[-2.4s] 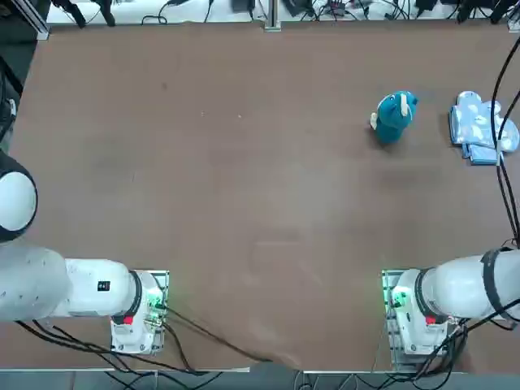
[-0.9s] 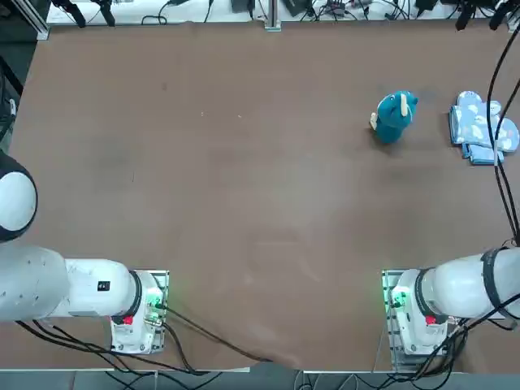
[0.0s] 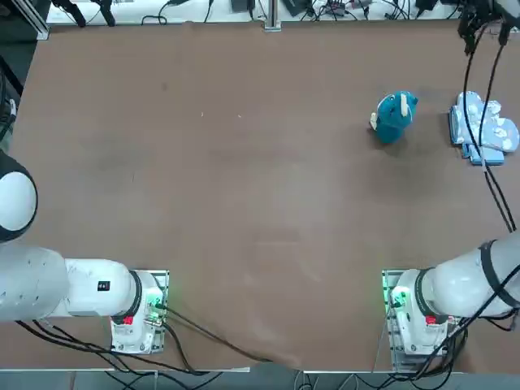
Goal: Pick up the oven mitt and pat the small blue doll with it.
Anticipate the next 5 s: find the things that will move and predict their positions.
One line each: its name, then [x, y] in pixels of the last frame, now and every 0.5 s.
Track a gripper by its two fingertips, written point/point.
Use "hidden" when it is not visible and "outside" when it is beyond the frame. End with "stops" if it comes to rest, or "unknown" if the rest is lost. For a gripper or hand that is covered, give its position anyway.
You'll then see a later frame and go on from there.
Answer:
light blue patterned oven mitt: [483, 127] [483, 127] [483, 127] [483, 127] [483, 127] [484, 127] [484, 127] [484, 127] [486, 124] [489, 120] [490, 99]
right gripper: [468, 54]/[473, 37] [457, 70]/[457, 51] [454, 92]/[450, 68] [457, 107]/[454, 82] [460, 119]/[457, 95] [460, 128]/[459, 107] [461, 126]/[460, 112] [463, 125]/[462, 117] [467, 117]/[467, 111] [473, 108]/[472, 101] [485, 80]/[484, 74]

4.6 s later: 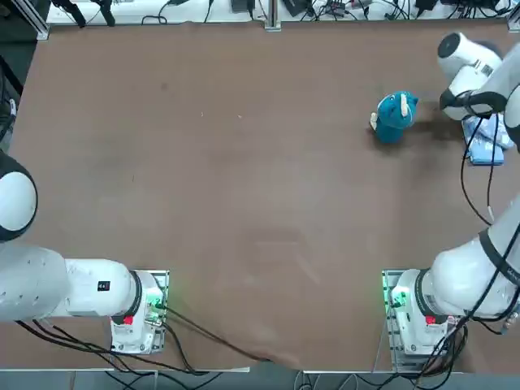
light blue patterned oven mitt: [490, 119] [490, 92] [487, 77] [482, 73] [476, 70] [448, 79] [433, 66] [433, 54] [447, 65] [427, 80] [418, 76]
right gripper: [474, 106]/[474, 99] [488, 72]/[487, 66] [494, 52]/[493, 46] [492, 46]/[491, 40] [491, 39]/[489, 34] [457, 52]/[454, 47] [441, 46]/[439, 41] [442, 34]/[440, 29] [451, 45]/[448, 40] [430, 55]/[427, 52] [418, 54]/[415, 51]

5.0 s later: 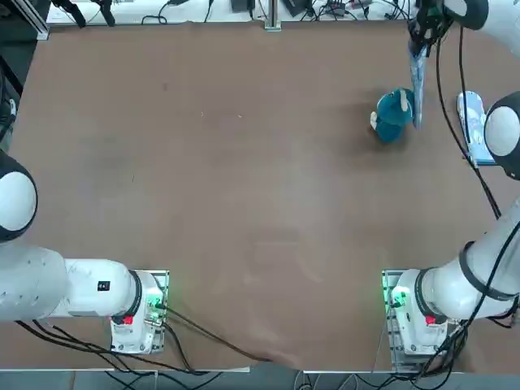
light blue patterned oven mitt: [418, 76] [431, 52] [427, 58] [424, 65] [434, 66] [458, 60] [481, 55] [505, 75] [518, 95] [515, 117] [502, 127]
right gripper: [418, 54]/[415, 51] [436, 33]/[433, 30] [432, 37]/[429, 33] [428, 40]/[425, 37] [438, 39]/[435, 36] [462, 36]/[459, 32] [486, 32]/[483, 28] [506, 48]/[504, 44] [518, 72]/[516, 67] [510, 98]/[507, 93] [486, 110]/[484, 102]

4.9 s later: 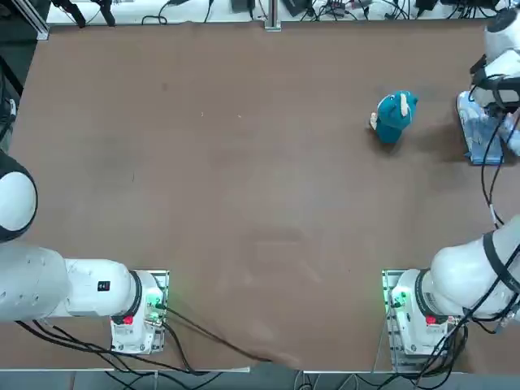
light blue patterned oven mitt: [504, 127] [498, 129] [493, 130] [489, 133] stops
right gripper: [489, 110]/[487, 104] [478, 109]/[475, 97] [468, 109]/[462, 90] [458, 99]/[452, 77] [452, 68]/[462, 54] [451, 42]/[477, 35] [456, 17]/[487, 16] [457, 11]/[491, 11] [456, 13]/[489, 12] [454, 16]/[488, 13] [453, 17]/[487, 14]

